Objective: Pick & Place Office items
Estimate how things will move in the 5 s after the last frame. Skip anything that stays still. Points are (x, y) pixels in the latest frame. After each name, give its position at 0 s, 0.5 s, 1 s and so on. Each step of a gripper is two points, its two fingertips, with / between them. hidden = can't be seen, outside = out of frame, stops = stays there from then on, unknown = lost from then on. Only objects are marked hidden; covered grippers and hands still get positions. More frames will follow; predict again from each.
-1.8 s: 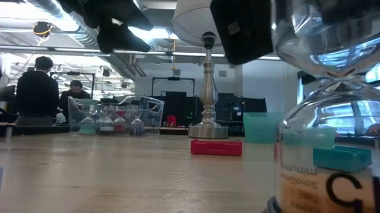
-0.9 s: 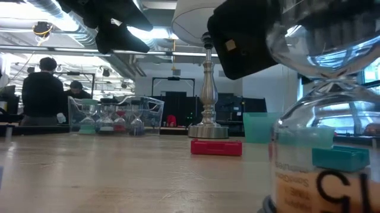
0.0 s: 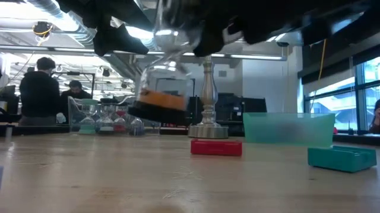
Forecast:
orange sand hourglass: (170, 59) (156, 95) (162, 103) (167, 112) (172, 118) (172, 118) (172, 118) (172, 118) (172, 118) (172, 118) (178, 104)
robot's left gripper: (149, 52)/(154, 31) (137, 60)/(142, 42) (132, 57)/(138, 39) (131, 58)/(137, 41) (133, 57)/(139, 43) (130, 81)/(138, 77) (141, 100)/(149, 98) (146, 119)/(156, 121) (161, 115)/(169, 117) (175, 104)/(182, 106) (180, 100)/(186, 99)
robot's right gripper: outside/(164, 18) (159, 66)/(154, 73) (167, 99)/(173, 104) (167, 99)/(173, 103) (166, 95)/(175, 102) (223, 68)/(227, 76) (270, 52)/(266, 57) (269, 57)/(269, 61) (273, 58)/(269, 61) stops

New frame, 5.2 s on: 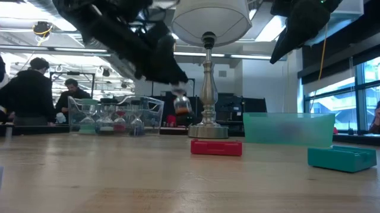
orange sand hourglass: (180, 98) (138, 66) (122, 101) (123, 109) (128, 107) (131, 111) (134, 115) stops
white sand hourglass: (107, 116) (107, 116) (107, 116) (107, 116) (107, 116) (108, 119) (109, 123) (110, 126) stops
robot's left gripper: (180, 85)/(187, 82) (137, 56)/(147, 56) (121, 88)/(131, 88) (119, 97)/(130, 97) (125, 92)/(136, 92) (127, 102)/(137, 101) (133, 103)/(143, 102) (134, 98)/(145, 96) (143, 74)/(150, 68) (148, 51)/(146, 36) (143, 41)/(138, 24)
robot's right gripper: (272, 57)/(270, 61) (272, 57)/(270, 61) (271, 56)/(270, 61) (271, 56)/(269, 61) (270, 56)/(269, 61) (268, 54)/(267, 59) (268, 54)/(267, 59) (268, 54)/(267, 59) (268, 54)/(267, 59) (268, 21)/(255, 37) (228, 83)/(221, 84)

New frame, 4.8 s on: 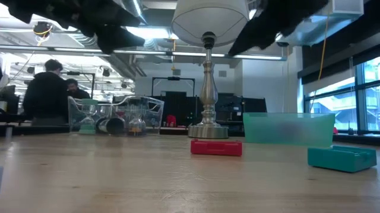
red plastic case: (216, 147) (216, 147) (216, 147) (216, 147) (218, 148) (245, 74) (343, 5) hidden hidden hidden hidden
robot's left gripper: (145, 42)/(141, 25) (141, 40)/(136, 21) (138, 40)/(135, 21) (137, 39)/(135, 21) (137, 40)/(136, 23) stops
robot's right gripper: (239, 42)/(230, 53) (224, 119)/(216, 115) (210, 134)/(206, 127) (211, 160)/(211, 152) (213, 158)/(213, 154) (224, 85)/(225, 87) outside/(316, 15) outside outside outside outside

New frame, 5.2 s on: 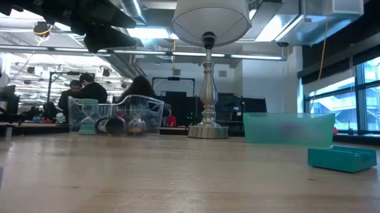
teal plastic case: (342, 159) (342, 159) (342, 159) (342, 159) (342, 158) (341, 158) (342, 158) (342, 159) (340, 158) (321, 125) (351, 83)
robot's right gripper: outside outside/(356, 29) (340, 41)/(303, 57) outside/(313, 87) outside/(306, 135) (372, 154)/(292, 144) (368, 152)/(294, 143) (355, 158)/(294, 144) (350, 172)/(307, 160) (321, 134)/(301, 132) outside/(375, 55)

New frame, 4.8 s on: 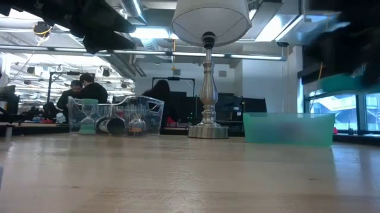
robot's left gripper: (135, 46)/(136, 31) (135, 47)/(136, 33) (134, 47)/(136, 33) (134, 47)/(136, 34) (134, 48)/(137, 35) (134, 48)/(137, 35) (140, 54)/(138, 38) outside outside outside outside
robot's right gripper: (354, 84)/(330, 90) outside outside outside outside outside outside outside outside outside outside

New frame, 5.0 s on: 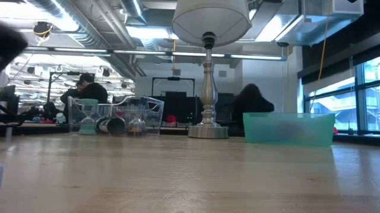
translucent white plastic case: (1, 177) (1, 177) (31, 143) hidden hidden hidden hidden hidden hidden hidden hidden
robot's right gripper: outside outside outside outside outside outside/(237, 3) outside outside outside (314, 24)/(314, 32) outside

